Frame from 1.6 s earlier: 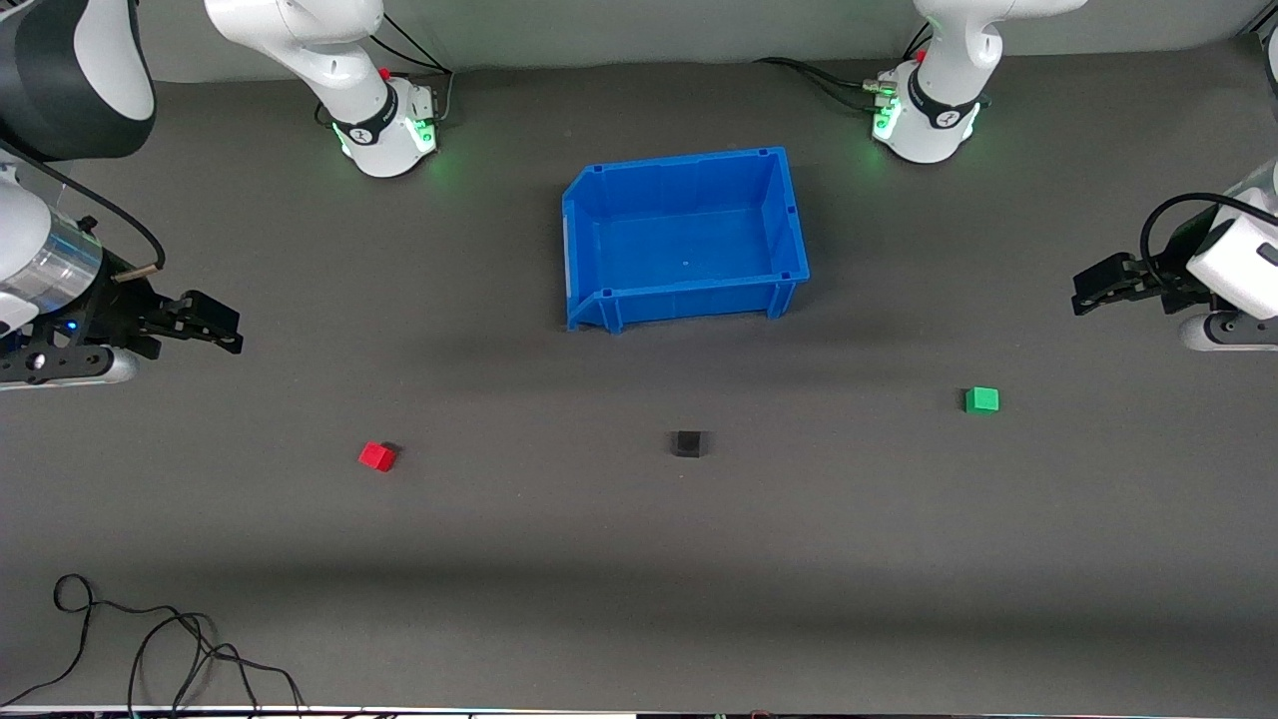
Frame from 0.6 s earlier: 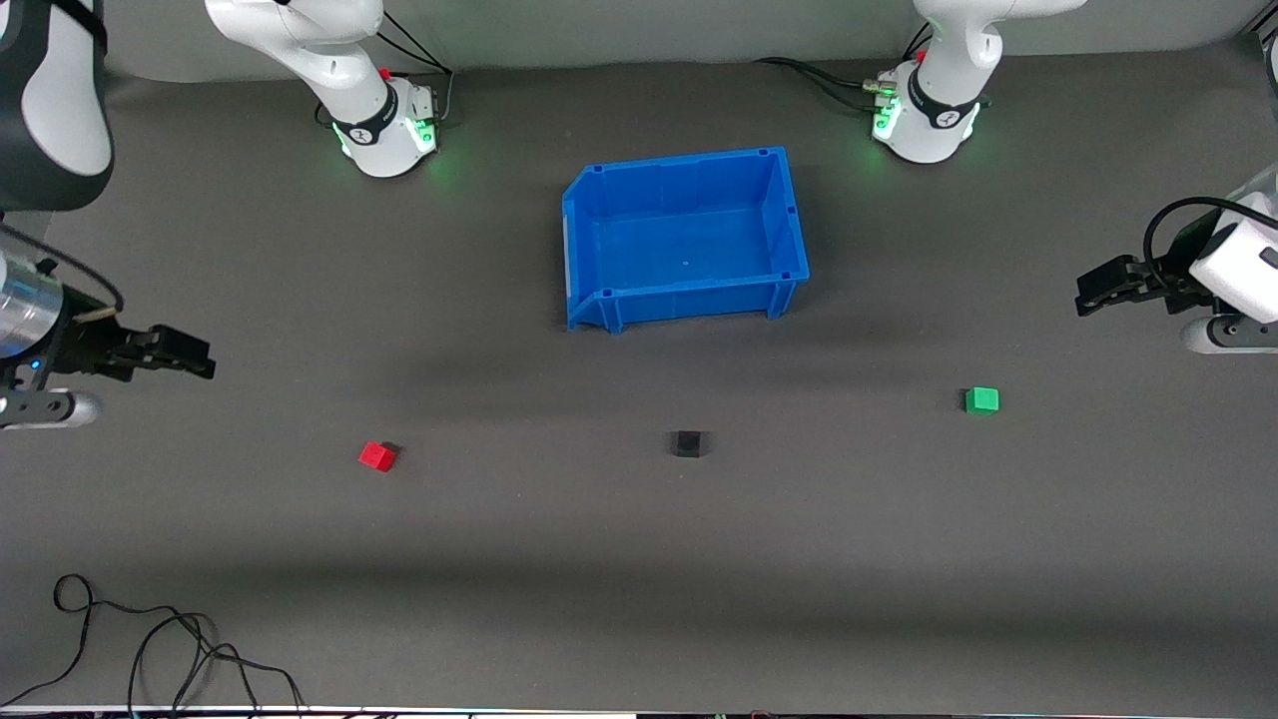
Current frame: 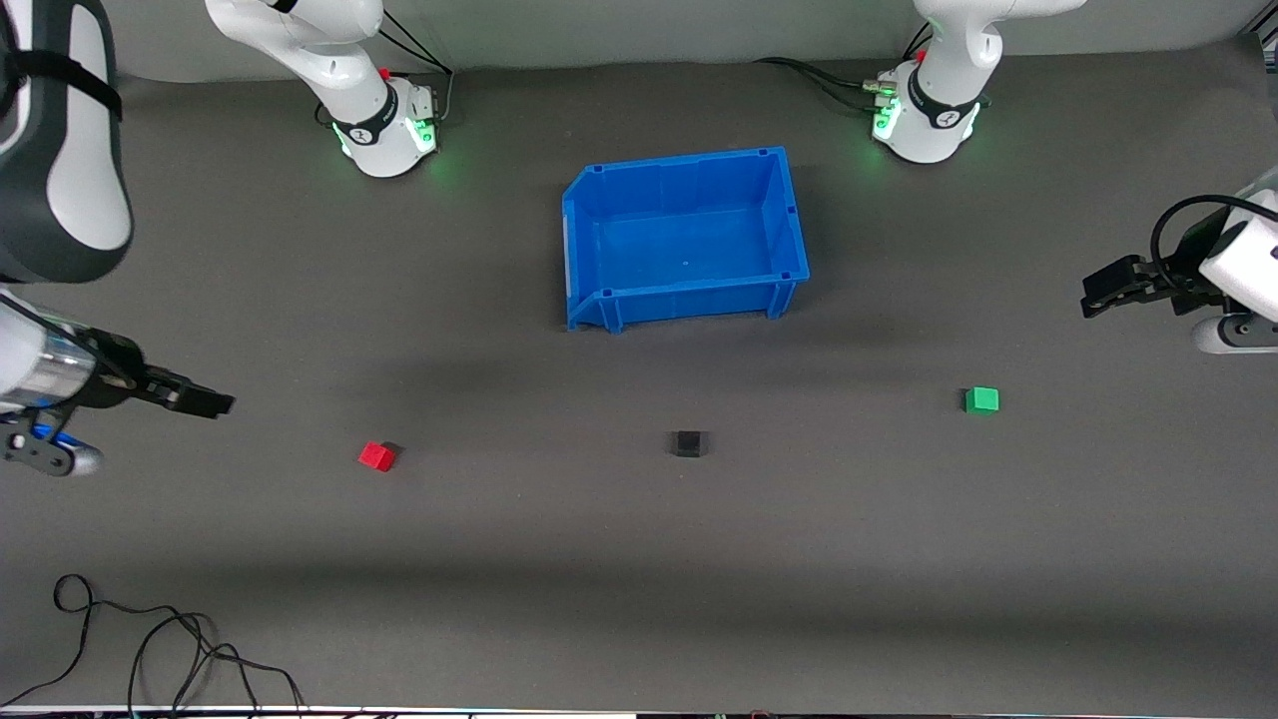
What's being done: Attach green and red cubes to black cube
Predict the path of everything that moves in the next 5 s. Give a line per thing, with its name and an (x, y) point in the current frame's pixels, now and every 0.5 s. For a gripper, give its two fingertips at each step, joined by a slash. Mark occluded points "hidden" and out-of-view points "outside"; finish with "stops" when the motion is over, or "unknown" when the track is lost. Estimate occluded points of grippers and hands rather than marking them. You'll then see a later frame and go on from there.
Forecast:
green cube: (980, 399) (980, 399) (980, 399) (980, 399) (980, 399) (980, 399) (980, 399) (982, 404) (938, 435) (864, 442) (786, 445)
robot's left gripper: (1088, 310)/(1171, 307) (1145, 317)/(1204, 279) (1175, 337)/(1186, 279) (1111, 387)/(1104, 328) (1046, 424)/(1036, 370) (1000, 433)/(992, 382) (992, 423)/(987, 375) (990, 417)/(988, 397) (948, 453)/(945, 431) (818, 449)/(815, 427) (733, 454)/(731, 434)
robot's right gripper: (175, 379)/(233, 405) (261, 402)/(294, 450) (311, 424)/(340, 469) (332, 429)/(362, 469) (381, 439)/(417, 472) (342, 446)/(378, 479) (346, 451)/(378, 481) (354, 450)/(384, 481) (367, 465)/(377, 476) (366, 468)/(375, 478) (367, 449)/(402, 478)

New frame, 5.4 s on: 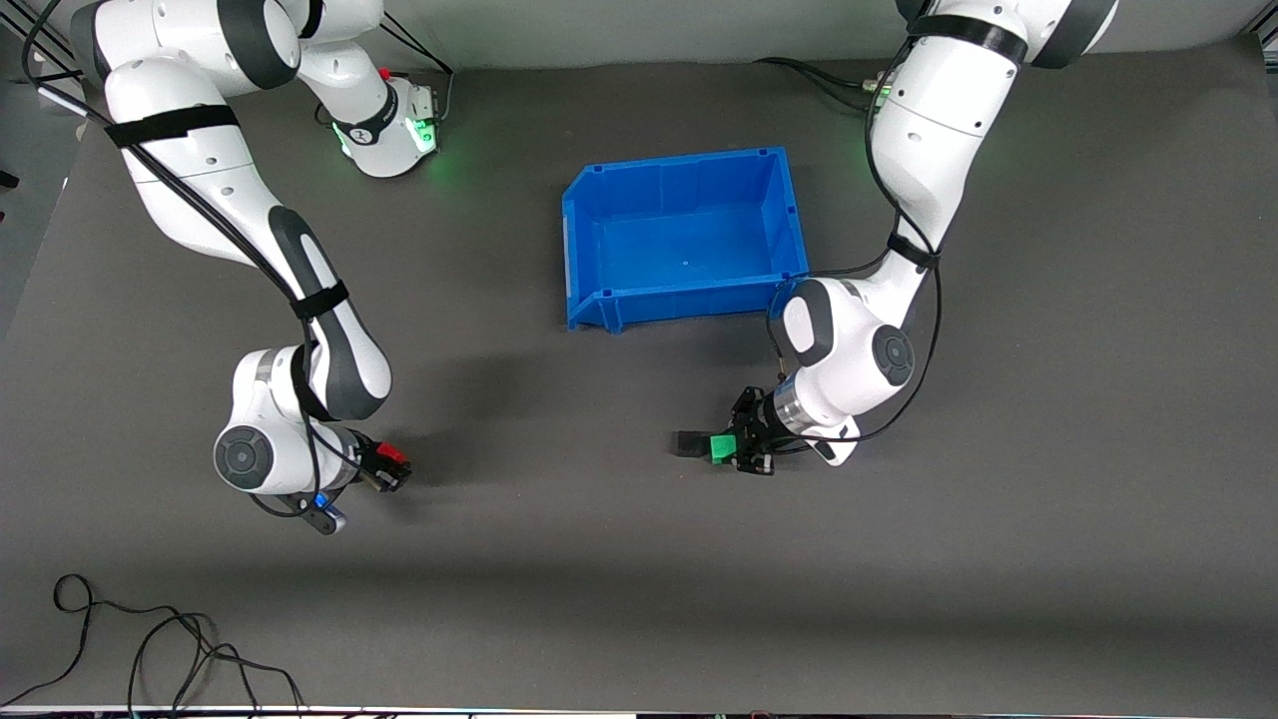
red cube: (389, 457) (386, 459) (423, 452) (514, 446) (597, 469) (624, 466) (651, 463) (647, 456) stops
green cube: (723, 447) (710, 440) (704, 439) (696, 441) (695, 439) (694, 439) (693, 439) (689, 439) stops
black cube: (687, 443) (686, 443) (680, 442) (670, 443) (669, 441) (668, 440) stops
robot's left gripper: (724, 460)/(722, 440) (709, 451)/(708, 431) (709, 453)/(706, 433) (696, 451)/(693, 432) (696, 451)/(693, 431) (694, 448)/(691, 429) (706, 465)/(697, 416) (730, 481)/(718, 430) (771, 496)/(757, 442) (880, 502)/(878, 444) (1034, 449)/(1062, 398)
robot's right gripper: (382, 449)/(406, 467) (375, 454)/(392, 467) (411, 452)/(424, 471) (515, 432)/(522, 455) (599, 464)/(600, 487) (649, 455)/(650, 478) (649, 456)/(650, 478) (645, 449)/(646, 471) (639, 440)/(642, 470) (624, 448)/(637, 501) (466, 470)/(503, 515)

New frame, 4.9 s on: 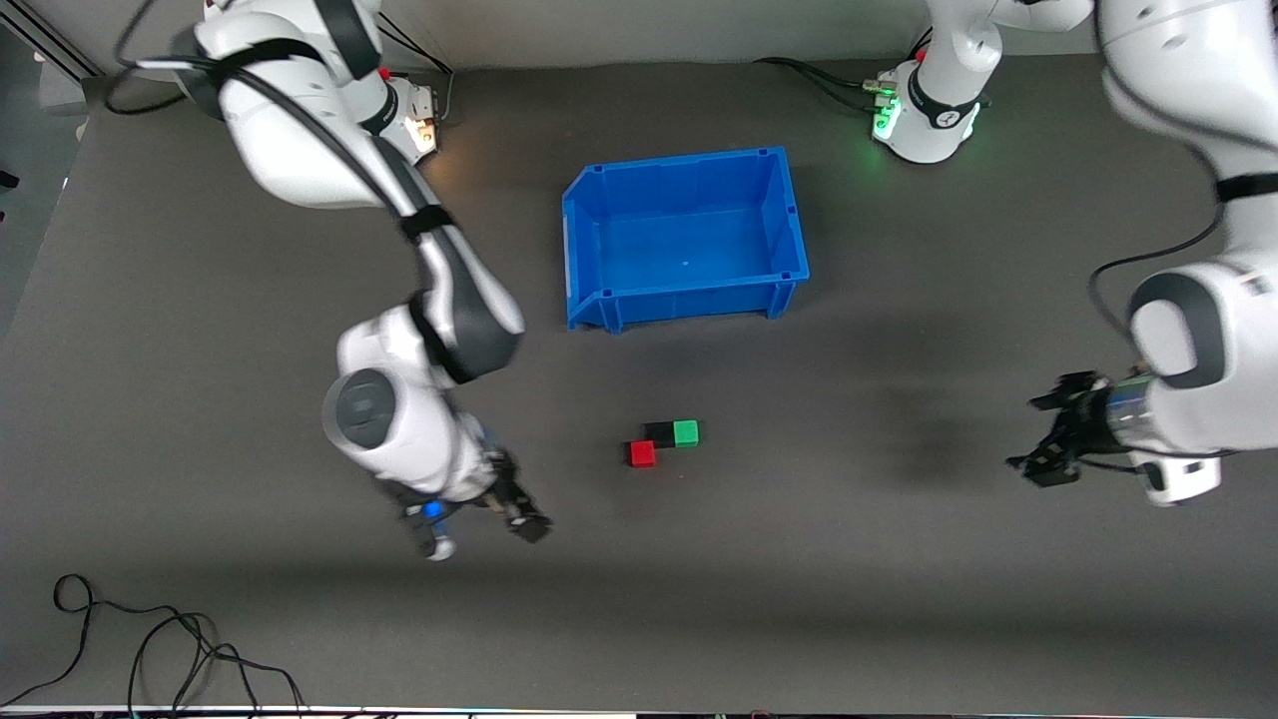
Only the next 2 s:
robot's left gripper: (1011, 462)/(1033, 408) (1084, 401)/(1139, 369) (1092, 358)/(1167, 349) (1095, 335)/(1179, 335) (1087, 316)/(1173, 319)
robot's right gripper: (513, 474)/(544, 524) (332, 483)/(385, 505) (218, 445)/(290, 445) (197, 367)/(269, 366) (172, 371)/(244, 368)

